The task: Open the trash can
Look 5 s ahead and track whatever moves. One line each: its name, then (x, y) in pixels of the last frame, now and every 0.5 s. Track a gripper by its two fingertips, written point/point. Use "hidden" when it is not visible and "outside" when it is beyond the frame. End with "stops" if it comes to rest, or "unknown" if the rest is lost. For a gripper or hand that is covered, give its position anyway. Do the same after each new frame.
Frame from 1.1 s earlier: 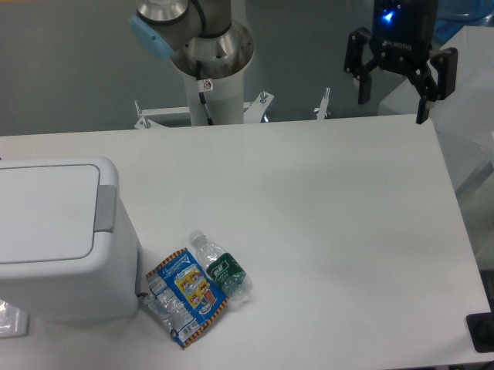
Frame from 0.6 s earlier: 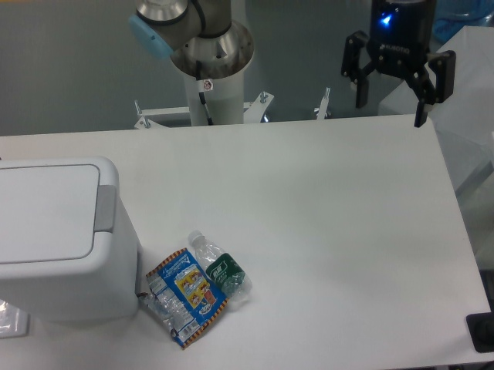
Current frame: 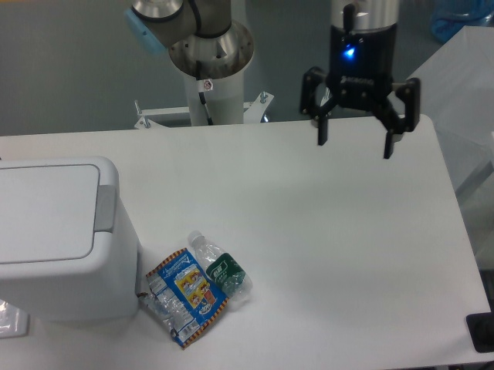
gripper: (381, 178)/(319, 165) (327, 205)/(262, 194) (251, 224)/(188, 206) (195, 249)/(134, 228) (170, 259)/(109, 238) (163, 257)/(101, 240) (152, 260)/(92, 242) stops

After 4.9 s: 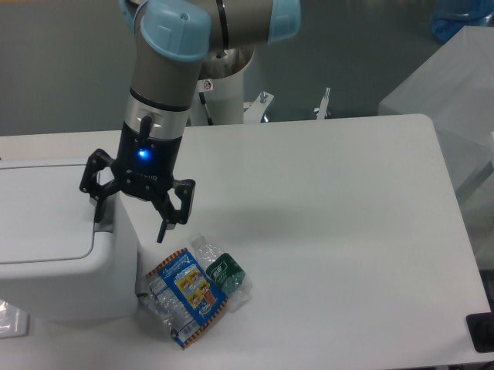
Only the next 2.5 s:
gripper: (152, 260)/(93, 241) (152, 260)/(94, 240) (152, 260)/(95, 240) (153, 260)/(95, 241) (155, 261)/(97, 241) (219, 253)/(151, 238)

